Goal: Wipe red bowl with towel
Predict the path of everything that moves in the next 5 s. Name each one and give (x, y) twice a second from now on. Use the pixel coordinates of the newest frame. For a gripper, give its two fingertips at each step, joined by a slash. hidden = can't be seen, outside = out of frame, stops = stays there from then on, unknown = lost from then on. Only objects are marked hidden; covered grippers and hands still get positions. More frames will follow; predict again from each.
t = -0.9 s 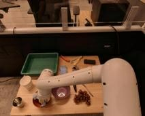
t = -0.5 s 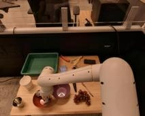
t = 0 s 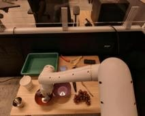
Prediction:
red bowl: (44, 97) (43, 97) (41, 97) (40, 98) (39, 100) stops
light blue towel: (45, 97) (42, 97) (40, 99) stops
robot's right gripper: (46, 96)/(45, 96) (41, 97)/(40, 97) (37, 102)/(36, 102) (38, 105)/(37, 106) (40, 102)/(39, 102) (40, 101)/(39, 101) stops

